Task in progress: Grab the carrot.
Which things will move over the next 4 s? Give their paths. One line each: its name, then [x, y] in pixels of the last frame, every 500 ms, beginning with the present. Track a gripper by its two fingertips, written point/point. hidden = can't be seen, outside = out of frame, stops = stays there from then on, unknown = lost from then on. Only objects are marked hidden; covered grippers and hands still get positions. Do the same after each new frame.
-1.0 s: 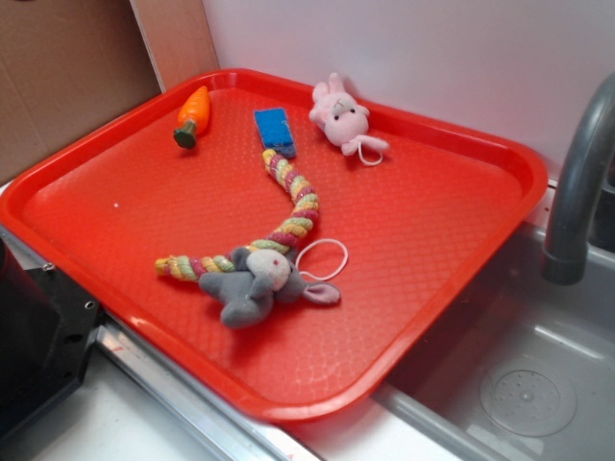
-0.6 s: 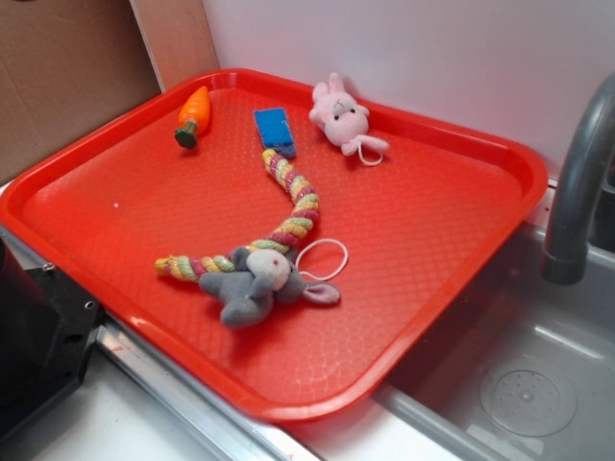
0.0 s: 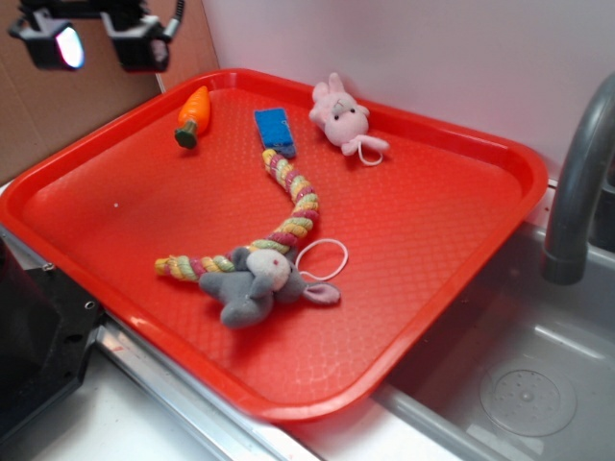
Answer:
orange toy carrot: [193, 116] [193, 116] [193, 116] [200, 113] [208, 109] [205, 94] [203, 78] [200, 63] [163, 2]
robot's right gripper: [82, 75]/[150, 75] [131, 116]/[191, 112] [129, 116]/[189, 112] [159, 135]/[216, 131] [160, 142]/[216, 138] [176, 140]/[206, 139] [180, 143]/[207, 143] [170, 114]/[198, 116] [173, 25]/[202, 31]

